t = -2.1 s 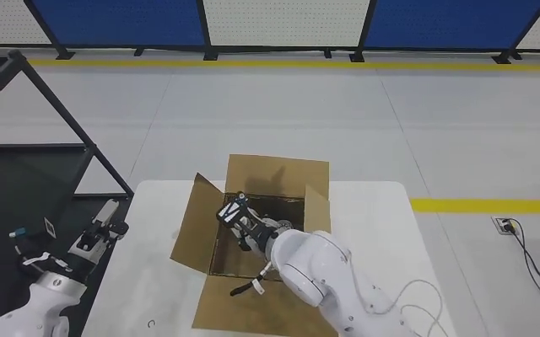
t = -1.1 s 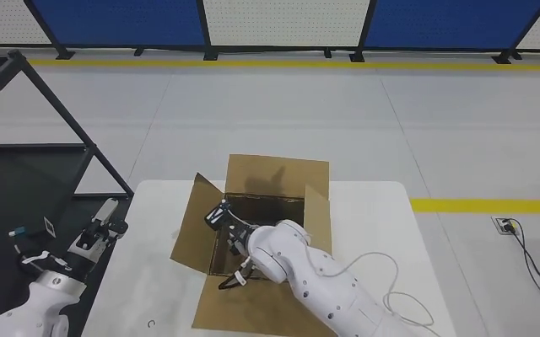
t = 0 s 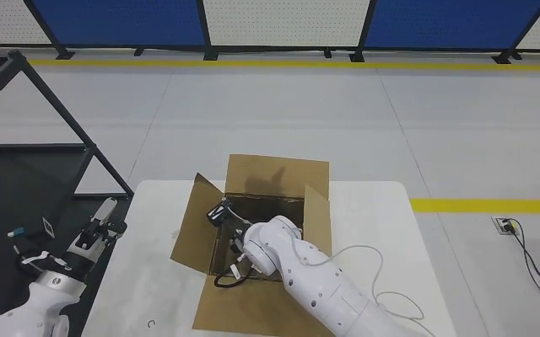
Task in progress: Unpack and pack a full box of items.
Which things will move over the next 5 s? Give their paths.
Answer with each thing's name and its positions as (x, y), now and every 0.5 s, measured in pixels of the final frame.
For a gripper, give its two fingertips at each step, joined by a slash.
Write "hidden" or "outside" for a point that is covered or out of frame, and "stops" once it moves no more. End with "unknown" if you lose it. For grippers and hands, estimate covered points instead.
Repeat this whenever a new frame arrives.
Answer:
robot's left gripper: (117, 221)/(111, 199) (120, 221)/(115, 200) (123, 220)/(118, 199) (124, 220)/(122, 200) (132, 225)/(137, 207) (165, 229)/(177, 219) (179, 237)/(187, 229) (200, 241)/(208, 237) (212, 246)/(223, 247) (223, 255)/(238, 258) (232, 262)/(254, 265)
robot's right gripper: (231, 243)/(248, 227) (224, 243)/(251, 220) (217, 245)/(265, 207) (238, 227)/(298, 195) (255, 218)/(315, 197) (288, 216)/(341, 211) (285, 221)/(333, 218) (269, 237)/(313, 230) (258, 241)/(301, 231) (252, 234)/(291, 230) (255, 238)/(290, 241)

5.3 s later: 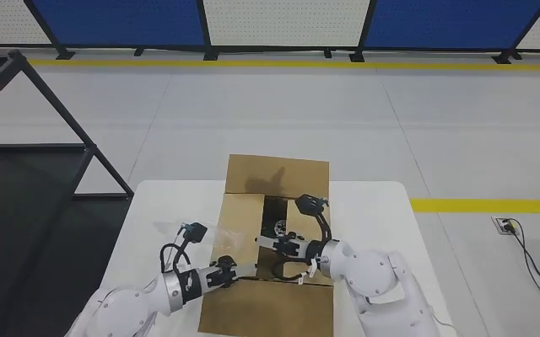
clear tape strip: (199, 233) (201, 234) (203, 235) (205, 237) (207, 239) (208, 241) (208, 241) (208, 240) (208, 238) (208, 235) (204, 232)
robot's left gripper: (233, 264)/(256, 266) (232, 265)/(256, 266) (232, 262)/(255, 263) (231, 262)/(253, 264) (223, 252)/(239, 252) (152, 230)/(138, 202) (157, 240)/(149, 208) (186, 259)/(181, 217) (197, 234)/(195, 221) (185, 223)/(185, 222) (174, 218)/(174, 217)
robot's right gripper: (256, 239)/(290, 242) (251, 241)/(283, 243) (246, 228)/(276, 236) (238, 215)/(261, 229) (234, 220)/(259, 235) (233, 222)/(259, 238) (229, 223)/(256, 237) stops

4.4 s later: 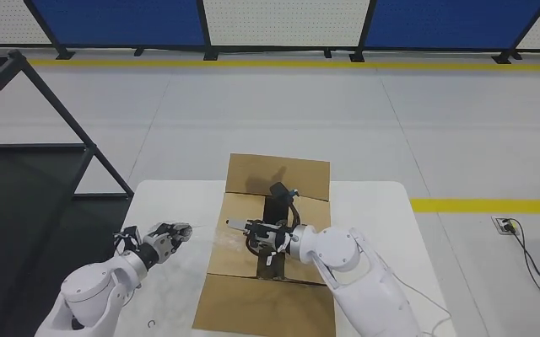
clear tape strip: (208, 236) (204, 232) (202, 231) (200, 230) (197, 230) (194, 228) (189, 226) (182, 225) (178, 225) (175, 224) (172, 223)
robot's left gripper: (188, 224)/(188, 224) (175, 218)/(175, 218) (175, 218)/(175, 218) (168, 216)/(168, 216) (170, 218)/(170, 217) (166, 216)/(165, 216) (159, 213)/(159, 213) (146, 212)/(146, 212) (136, 213)/(136, 212) (135, 213)/(135, 213) (130, 214)/(129, 213)
robot's right gripper: (228, 221)/(255, 236) (228, 222)/(254, 236) (220, 226)/(249, 239) (219, 227)/(249, 241) (210, 225)/(240, 237) (207, 230)/(240, 242) stops

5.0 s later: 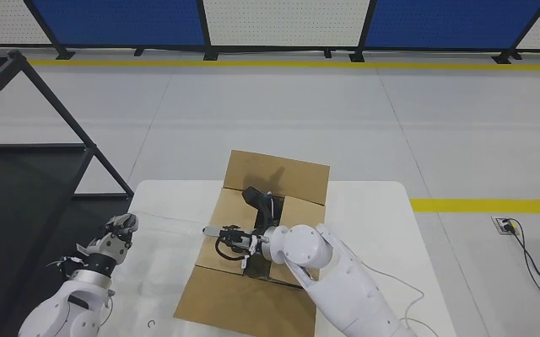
robot's left gripper: (130, 214)/(129, 213) (140, 225)/(121, 207) (147, 238)/(111, 205) (159, 241)/(128, 206) (162, 242)/(131, 207) (160, 242)/(128, 208) (156, 243)/(123, 209) (160, 243)/(129, 208) (164, 242)/(133, 207) stops
robot's right gripper: (204, 229)/(238, 241) (205, 229)/(239, 241) (204, 230)/(238, 242) (191, 228)/(227, 238) (178, 222)/(215, 233) (179, 225)/(216, 237) (177, 224)/(215, 236) (172, 212)/(212, 221) (195, 224)/(202, 224) (202, 224)/(203, 224) (205, 226)/(205, 226)

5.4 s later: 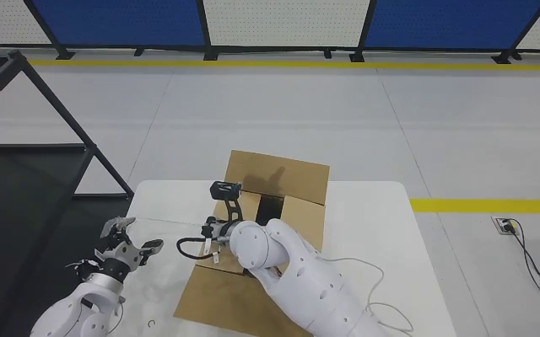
brown cardboard box: (258, 242) (258, 242) (258, 242) (258, 242) (258, 242) (258, 242) (258, 242) (260, 241) (265, 239) (268, 237) (268, 234)
clear tape strip: (170, 227) (183, 245) (188, 250) (189, 249) stops
robot's left gripper: (159, 244)/(126, 210) (154, 243)/(119, 209) (160, 244)/(128, 209) (168, 245)/(140, 209) (172, 246)/(145, 209) (172, 246)/(151, 210) (179, 269)/(178, 246) (185, 278)/(188, 259) (203, 293)/(211, 280) (214, 289)/(217, 275) (215, 295)/(215, 280)
robot's right gripper: (206, 226)/(207, 226) (207, 225)/(207, 225) (204, 217)/(204, 217) (206, 220)/(207, 220) (209, 218)/(210, 218) (213, 213)/(213, 213) (230, 226)/(256, 222) (233, 230)/(268, 224) (271, 251)/(297, 240) (314, 318)/(316, 267) outside/(306, 310)

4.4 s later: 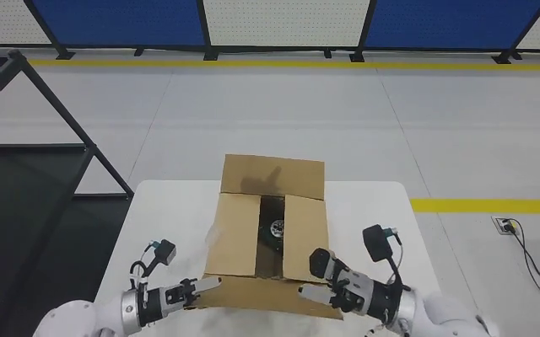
robot's left gripper: (213, 291)/(219, 279) (215, 295)/(215, 280) (213, 289)/(208, 273) (169, 243)/(156, 227) (174, 208)/(174, 184) (176, 206)/(182, 181) (199, 185)/(211, 161) (201, 188)/(214, 164) (213, 182)/(230, 165) (223, 182)/(241, 168) (223, 179)/(237, 171)
robot's right gripper: (301, 293)/(313, 257) outside/(305, 309) (284, 313)/(299, 276) (270, 258)/(291, 246) (261, 252)/(283, 245) (257, 246)/(279, 239) (256, 249)/(279, 242) (256, 246)/(279, 240) (258, 247)/(281, 241) (260, 249)/(284, 243) (266, 234)/(288, 236)

